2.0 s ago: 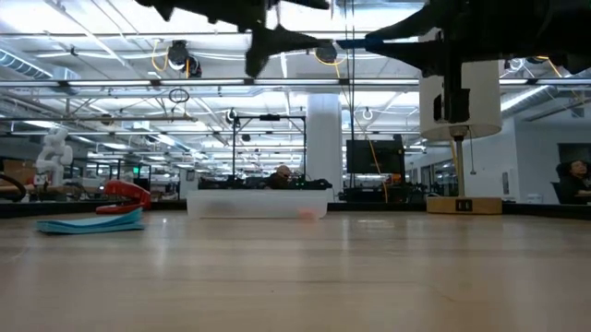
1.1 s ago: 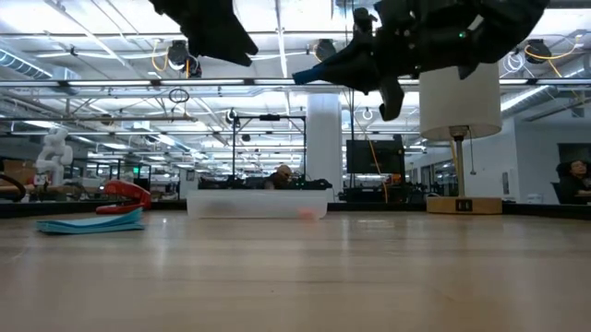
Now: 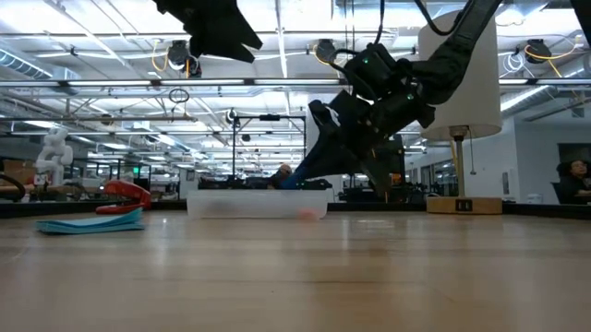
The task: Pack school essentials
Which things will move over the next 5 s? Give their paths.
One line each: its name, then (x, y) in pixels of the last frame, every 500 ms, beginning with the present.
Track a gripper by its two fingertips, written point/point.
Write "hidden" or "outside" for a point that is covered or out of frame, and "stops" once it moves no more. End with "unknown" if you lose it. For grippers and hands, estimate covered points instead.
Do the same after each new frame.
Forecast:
small blue stationery item: (292, 182) (298, 187) (303, 200) (308, 208) (310, 208) stops
robot's left gripper: (255, 59)/(262, 47) (259, 53)/(266, 40) (259, 53)/(266, 39) (259, 51)/(266, 37) (259, 51)/(266, 37) (259, 51)/(266, 37) (260, 49)/(267, 35) (262, 46)/(268, 32) (262, 46)/(268, 32) (262, 45)/(268, 31) (259, 26)/(261, 6)
robot's right gripper: (305, 175)/(303, 173) (310, 181)/(308, 178) (310, 180)/(304, 172) (310, 180)/(305, 173) (303, 146)/(302, 145) (309, 168)/(309, 169) (316, 184)/(316, 184) (312, 198)/(312, 198) (317, 198)/(317, 198) (311, 170)/(311, 170) (350, 92)/(350, 92)

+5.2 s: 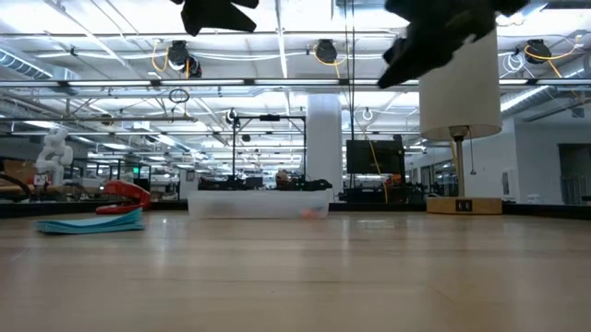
blue sticky note pad: (91, 224) (91, 224) (91, 224) (91, 224) (91, 224) (90, 225) (121, 215) (169, 173) (217, 130) (262, 99) (268, 92)
robot's left gripper: (256, 26)/(258, 4) (228, 100)/(234, 82) (143, 183)/(164, 181) (126, 200)/(153, 206) (129, 210)/(147, 215) (135, 214)/(138, 215) (160, 192)/(160, 192) (197, 136)/(197, 136) (234, 85)/(234, 85) (265, 49)/(265, 49) (275, 44)/(275, 44)
robot's right gripper: (378, 84)/(378, 84) (431, 51)/(431, 51) (433, 45)/(433, 45) (427, 38)/(427, 38) (427, 37)/(427, 37) (427, 37)/(427, 37) (415, 30)/(415, 30) (370, 74)/(370, 74) (329, 120)/(319, 111) (305, 130)/(289, 100) (303, 105)/(292, 86)

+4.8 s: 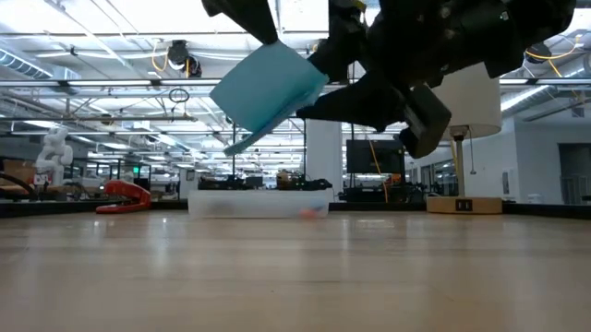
blue sticky note pad: (269, 92) (268, 92) (263, 93) (246, 199) (242, 226) (242, 226) (242, 225) (244, 223) (249, 221) (262, 220) (264, 216)
robot's left gripper: (274, 44)/(274, 44) (274, 44)/(274, 44) (269, 47)/(269, 47) (271, 31)/(271, 31) (238, 87)/(238, 87) (233, 160)/(224, 169) (220, 186)/(221, 192) (203, 215)/(204, 219) (221, 225)/(221, 227) (229, 228)/(229, 229) (228, 230)/(228, 231)
robot's right gripper: (303, 116)/(290, 91) (301, 101)/(294, 90) (306, 120)/(296, 102) (307, 116)/(297, 100) (320, 138)/(309, 125) (335, 153)/(321, 144) (334, 153)/(321, 145) (333, 153)/(320, 145) (349, 174)/(331, 160) (334, 233)/(314, 214) (323, 241)/(306, 222)

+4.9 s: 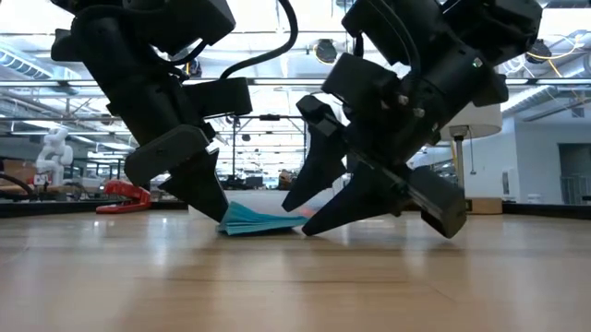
blue sticky note pad: (261, 220) (273, 197) (284, 174) (295, 151) (297, 149) (299, 146) (298, 129) (289, 95) (295, 152) (288, 162) (274, 170)
robot's left gripper: (228, 230)/(228, 230) (228, 230)/(228, 231) (238, 146)/(238, 145) (271, 112)/(275, 123) (279, 123)/(283, 136) (284, 125)/(284, 125) (280, 107)/(280, 108) (278, 76)/(278, 76) (288, 133)/(288, 134) (295, 146)/(295, 146) (270, 151)/(270, 151)
robot's right gripper: (321, 241)/(304, 220) (320, 236)/(315, 230) (322, 200)/(321, 199) (334, 138)/(333, 137) (338, 128)/(337, 127) (337, 128)/(336, 127) (369, 106)/(352, 99) (412, 23)/(400, 23) (418, 3)/(407, 5) (420, 6)/(409, 10) (420, 6)/(410, 11)

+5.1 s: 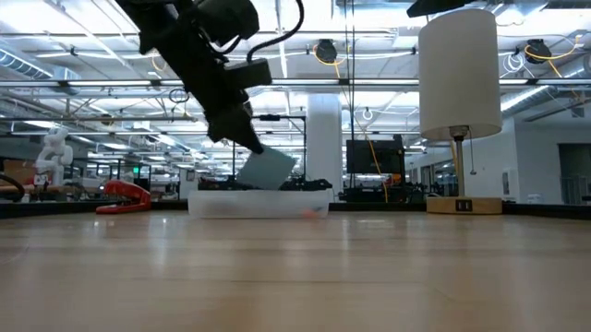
blue sticky note pad: (266, 169) (236, 178) (235, 180) (234, 193) (233, 196) (233, 199) (233, 200) (233, 200) (231, 202) (228, 204) (226, 204)
robot's left gripper: (263, 151)/(263, 151) (236, 162)/(236, 163) (234, 163)/(234, 163) (231, 179)/(231, 180) (220, 186)/(218, 190) (210, 171)/(207, 178) (261, 164)/(263, 166) (275, 187)/(275, 188) (267, 200)/(268, 200) (249, 203)/(249, 204) (257, 159)/(258, 159)
robot's right gripper: (421, 7)/(410, 12) (421, 8)/(410, 12) (421, 8)/(410, 12) (422, 8)/(410, 12) (422, 8)/(410, 12) (422, 9)/(411, 13) (420, 7)/(409, 12) (412, 9)/(403, 13) (409, 22)/(400, 23) (408, 20)/(398, 21) (416, 32)/(407, 36)

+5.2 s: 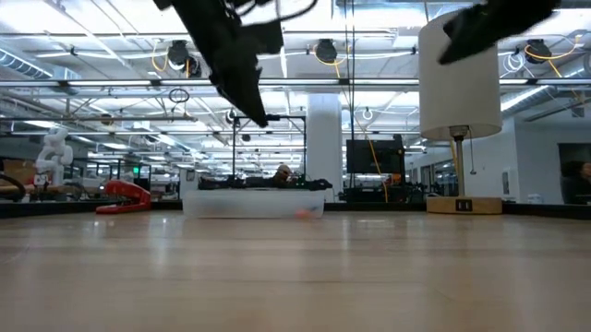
green and yellow crayon box: hidden hidden hidden hidden hidden (539, 229) (531, 228) (531, 228) (519, 227) (508, 226) (508, 226)
robot's left gripper: (265, 128)/(265, 128) (287, 84)/(287, 84) (312, 87)/(312, 86) (339, 89)/(339, 88) (355, 59)/(356, 57) (375, 84)/(376, 83) (378, 100)/(379, 99) (404, 153)/(405, 152) stops
robot's right gripper: (454, 47)/(438, 57) outside outside outside outside outside outside outside outside/(559, 213) outside/(545, 179) outside/(514, 176)

